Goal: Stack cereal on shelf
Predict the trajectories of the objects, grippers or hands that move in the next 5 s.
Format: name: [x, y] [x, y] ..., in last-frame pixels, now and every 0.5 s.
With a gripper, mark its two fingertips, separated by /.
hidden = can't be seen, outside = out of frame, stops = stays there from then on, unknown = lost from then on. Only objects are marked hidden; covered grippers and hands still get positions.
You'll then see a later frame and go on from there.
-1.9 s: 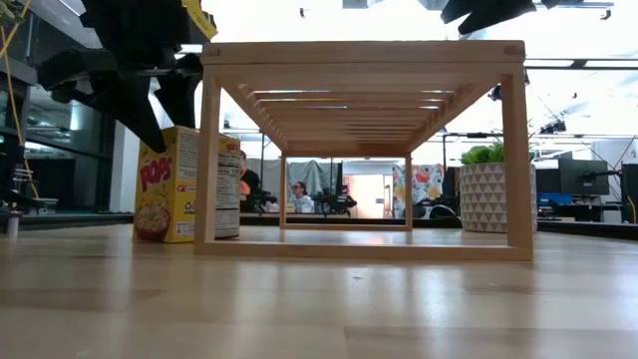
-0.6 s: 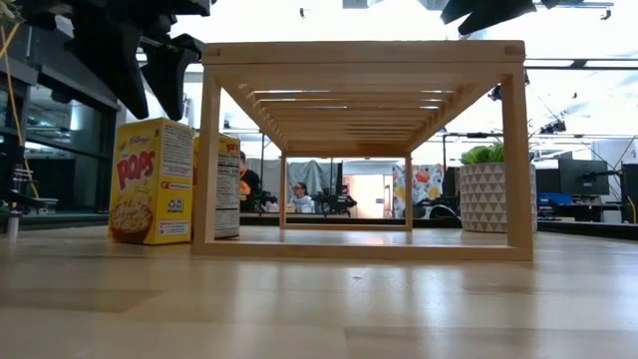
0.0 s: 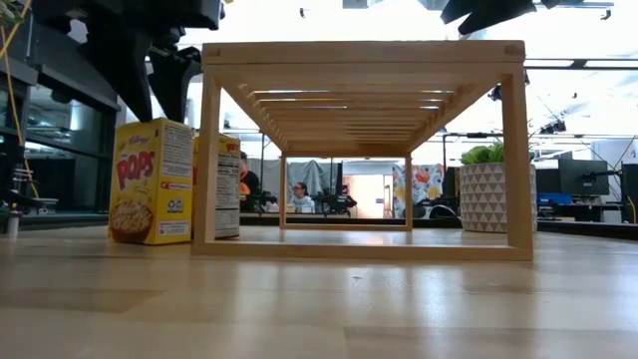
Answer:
yellow Pops cereal box: [151, 182] [145, 182] [142, 182] [142, 181] [141, 181] [126, 125] [197, 70] [328, 41] [336, 44] [345, 46] [350, 48]
robot's left gripper: [179, 128]/[151, 124] [166, 133]/[135, 129] [160, 137]/[129, 132] [164, 140]/[134, 138] [169, 148]/[141, 149] [158, 102]/[148, 100] outside [323, 4]/[321, 7] [349, 5]/[345, 9] outside/[351, 8] outside
robot's right gripper: [442, 21]/[459, 31] [442, 20]/[459, 31] [442, 20]/[458, 31] [442, 20]/[458, 31] [442, 20]/[458, 31] [441, 20]/[458, 30] [441, 18]/[458, 29] [441, 18]/[458, 29] [441, 19]/[458, 30] [441, 19]/[458, 29] [436, 5]/[456, 14]

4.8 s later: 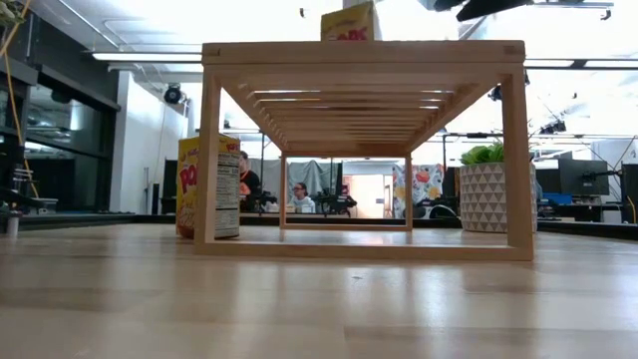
robot's right gripper: [438, 10]/[457, 19] [436, 9]/[456, 20] [426, 26]/[448, 33] [417, 63]/[441, 69] [443, 66]/[462, 79] outside/[446, 15] [420, 20]/[423, 57] [378, 44]/[395, 64] [358, 58]/[383, 81] [353, 62]/[375, 86] [357, 64]/[372, 80]

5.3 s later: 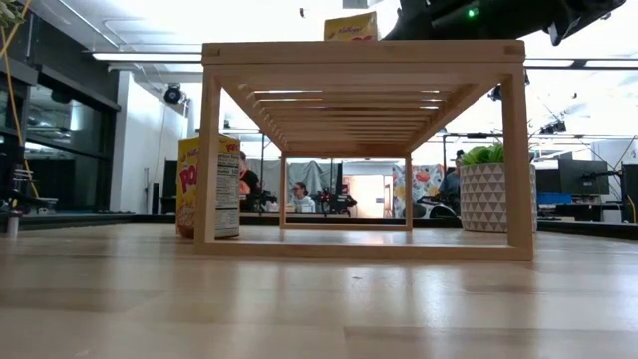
yellow Pops cereal box: [352, 53] [381, 30] [409, 15] hidden hidden hidden hidden [463, 0] [429, 5] [413, 23] [420, 39]
robot's right gripper: [359, 66]/[369, 77] [383, 42]/[392, 53] [414, 20]/[428, 28] [421, 47]/[435, 51] outside outside outside outside [424, 1]/[441, 5] [418, 44]/[437, 44] [423, 56]/[441, 56]

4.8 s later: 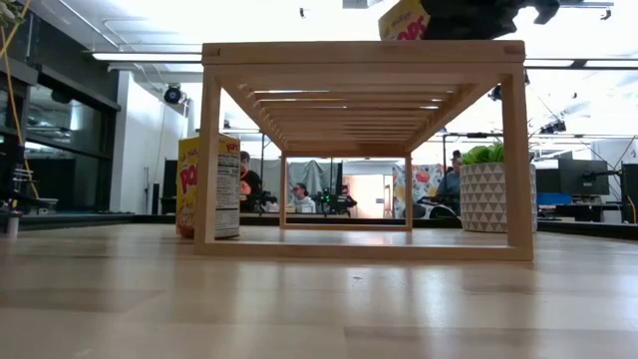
yellow Pops cereal box: [418, 39] [424, 40] [426, 40] stops
robot's right gripper: [423, 52]/[441, 52] [419, 58]/[444, 57] [417, 49]/[449, 49] [433, 37]/[464, 41] [430, 50]/[456, 50] [468, 69]/[483, 61] [466, 52]/[478, 46] [494, 74]/[494, 74] [452, 59]/[452, 59] [433, 66]/[433, 66] [445, 76]/[445, 76]

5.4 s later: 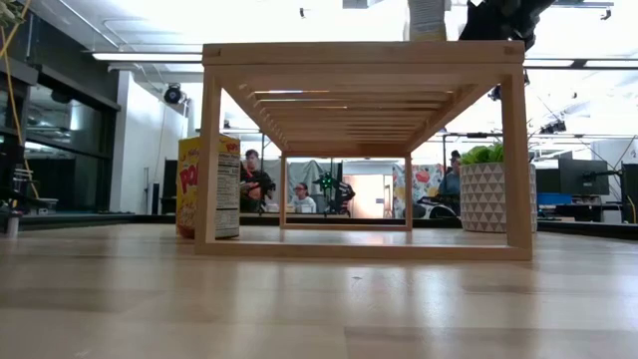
robot's left gripper: outside outside outside outside outside outside outside outside [218, 41]/[211, 26] [211, 95]/[198, 91] [226, 107]/[212, 106]
robot's right gripper: [443, 72]/[443, 72] [442, 73]/[442, 73] [443, 75]/[443, 75] [438, 71]/[438, 71] [440, 73]/[440, 73] [444, 77]/[444, 77] [489, 81]/[489, 81] [492, 62]/[492, 62] [476, 57]/[476, 57] stops

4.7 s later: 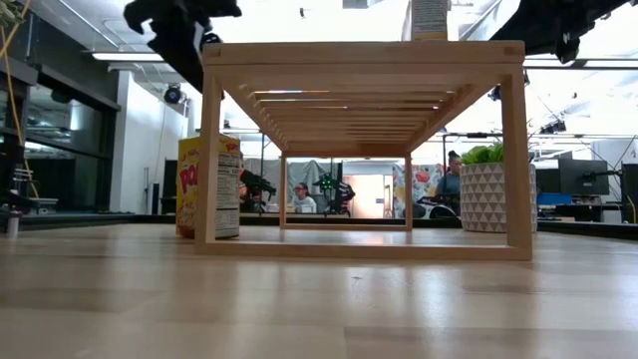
yellow Pops cereal box: [208, 186] [208, 186] [208, 186] [208, 186] [208, 186] [206, 173] [196, 112] [239, 34] [331, 4] [342, 23] [336, 28]
robot's left gripper: [221, 99]/[209, 96] [226, 115]/[209, 116] [218, 121]/[200, 126] [218, 145]/[187, 152] [223, 162]/[191, 172] [216, 164]/[196, 169] [171, 129]/[156, 132] [227, 8]/[223, 3] outside [336, 7]/[329, 7] [337, 14]/[328, 13]

